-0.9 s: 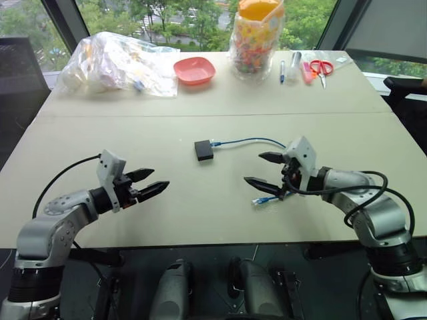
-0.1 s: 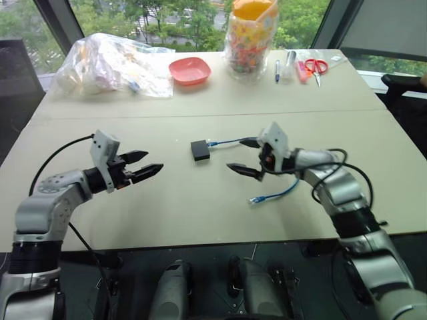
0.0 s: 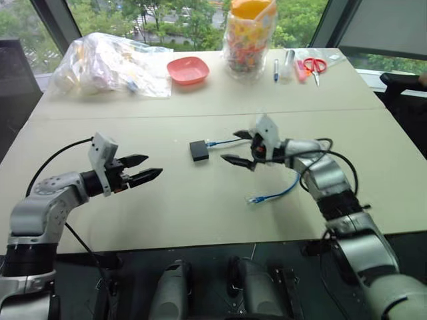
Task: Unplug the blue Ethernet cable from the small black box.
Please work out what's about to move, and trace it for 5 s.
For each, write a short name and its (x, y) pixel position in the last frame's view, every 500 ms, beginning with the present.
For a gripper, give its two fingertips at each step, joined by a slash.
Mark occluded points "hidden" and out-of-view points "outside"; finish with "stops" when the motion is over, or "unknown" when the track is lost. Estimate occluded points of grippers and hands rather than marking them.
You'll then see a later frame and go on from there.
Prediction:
small black box: (199, 151) (199, 151) (199, 151) (197, 152) (196, 144) (200, 127) (193, 116) (192, 114) (196, 108) stops
blue Ethernet cable: (266, 166) (266, 166) (266, 166) (266, 166) (264, 171) (267, 160) (264, 152) (263, 151) (265, 146) stops
left gripper: (149, 157)/(163, 169) (147, 168)/(160, 183) (142, 174)/(157, 187) (143, 173)/(158, 186) (142, 178)/(158, 191) (163, 127)/(173, 133) (189, 116)/(194, 122) (192, 117)/(196, 121) (196, 113)/(201, 116) (197, 111)/(202, 114) (197, 110)/(202, 112)
right gripper: (233, 134)/(220, 156) (214, 132)/(204, 150) (208, 136)/(204, 141) (215, 136)/(206, 149) (210, 141)/(207, 147) (212, 119)/(211, 124) (206, 107)/(206, 113) (215, 104)/(210, 131) (213, 108)/(214, 116) (212, 108)/(213, 112) (209, 109)/(210, 112)

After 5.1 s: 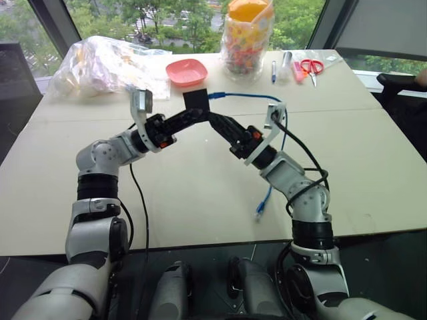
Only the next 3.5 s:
small black box: (197, 105) (198, 109) (199, 111) (202, 113) (182, 107) (204, 116) (218, 126) (209, 134)
blue Ethernet cable: (264, 143) (265, 145) (266, 146) (267, 146) (280, 141) (294, 157) (295, 162) (295, 162)
left gripper: (197, 110)/(202, 111) (198, 115)/(204, 115) (199, 117)/(205, 117) (202, 118)/(207, 119) (182, 112)/(187, 113) (202, 119)/(209, 123) (216, 128)/(222, 133) (197, 124)/(217, 138)
right gripper: (207, 111)/(208, 115) (216, 101)/(217, 105) (213, 99)/(214, 103) (214, 100)/(215, 104) (234, 94)/(234, 97) (274, 117)/(273, 119) (262, 147)/(242, 151) (272, 141)/(250, 144)

